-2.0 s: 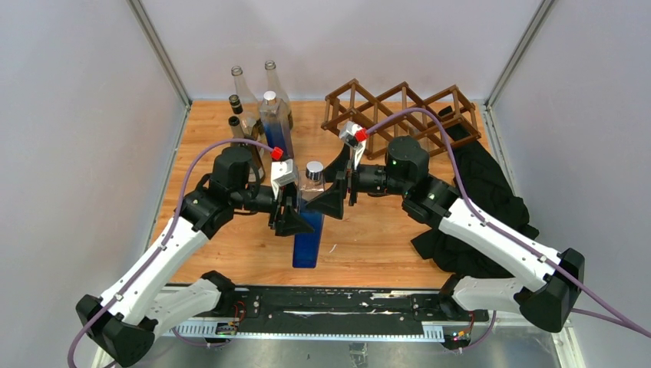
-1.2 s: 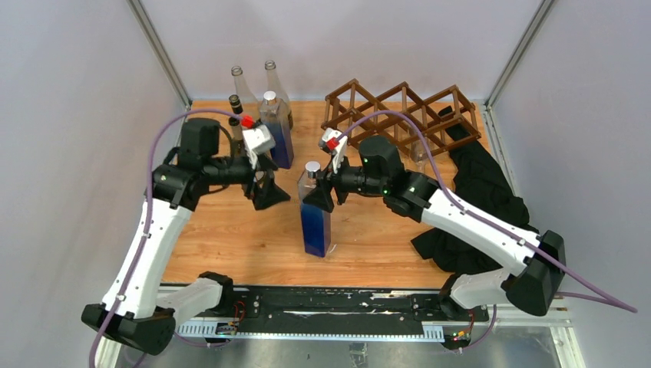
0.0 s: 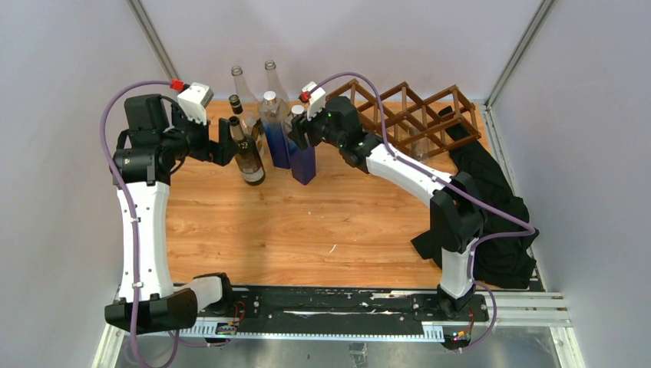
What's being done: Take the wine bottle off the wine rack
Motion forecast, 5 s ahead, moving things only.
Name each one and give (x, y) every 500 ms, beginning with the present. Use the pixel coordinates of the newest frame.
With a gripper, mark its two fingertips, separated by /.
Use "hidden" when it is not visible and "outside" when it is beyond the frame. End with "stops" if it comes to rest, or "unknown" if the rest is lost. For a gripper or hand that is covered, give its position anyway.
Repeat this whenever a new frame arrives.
clear glass bottle: (418, 142) (418, 142) (418, 142) (418, 142) (420, 143) (424, 144) (425, 148) (419, 159) (411, 174) (393, 190) (359, 202)
robot's left gripper: (209, 136)/(239, 146) (211, 135)/(241, 145) (213, 135)/(242, 145) (218, 138)/(246, 148) (219, 141)/(246, 150) (219, 141)/(246, 151) (222, 143)/(248, 153) (224, 143)/(250, 153) (228, 144)/(252, 155) (247, 153)/(268, 173) (285, 185)/(292, 217)
robot's right gripper: (289, 134)/(304, 122) (292, 129)/(314, 111) (391, 123)/(422, 124) (417, 156)/(441, 166) (411, 162)/(427, 172) (412, 163)/(418, 168) (412, 176)/(420, 180) (405, 189)/(413, 192) (406, 201)/(414, 204) (401, 214)/(409, 217) (378, 215)/(385, 216)

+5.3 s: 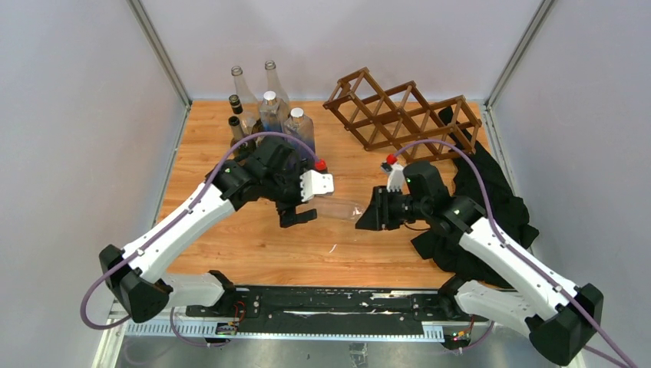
clear glass bottle: (339, 208) (312, 210) (301, 207) (300, 196) (308, 199) (312, 205) (320, 193) (333, 168) (335, 147) (330, 138) (328, 136)
robot's left gripper: (306, 188)/(308, 221) (311, 193)/(309, 227) (309, 199)/(307, 220) (303, 190)/(306, 211) (315, 197)/(316, 216) (318, 204)/(317, 223) (309, 192)/(310, 222) (256, 150)/(277, 169) (221, 147)/(248, 157) (211, 149)/(239, 158) (210, 149)/(238, 158)
robot's right gripper: (356, 226)/(363, 225) (338, 225)/(344, 224) (331, 222)/(337, 222) (334, 214)/(348, 208) (337, 201)/(350, 186) (314, 215)/(321, 188) (308, 203)/(316, 187) (319, 164)/(333, 150) (327, 135)/(342, 127) (320, 127)/(335, 119) (317, 129)/(331, 121)

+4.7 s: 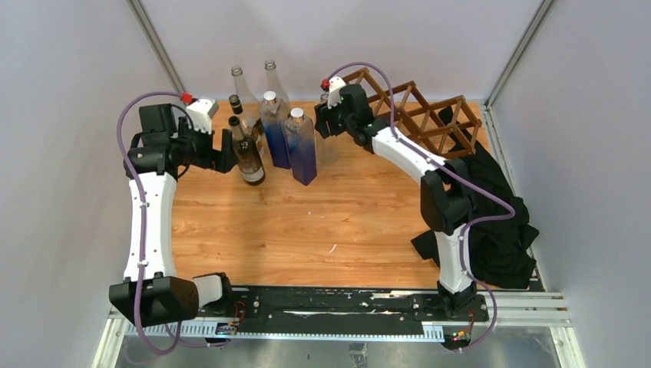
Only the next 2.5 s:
robot's left gripper: (210, 150)/(238, 158) (209, 149)/(238, 157) (210, 150)/(238, 159) (230, 182)/(254, 189) (229, 177)/(254, 184) (226, 172)/(252, 177)
robot's right gripper: (317, 127)/(331, 119) (315, 130)/(336, 120) (334, 128)/(360, 116) (405, 166)/(439, 168) (456, 191)/(487, 205) (452, 191)/(481, 203)

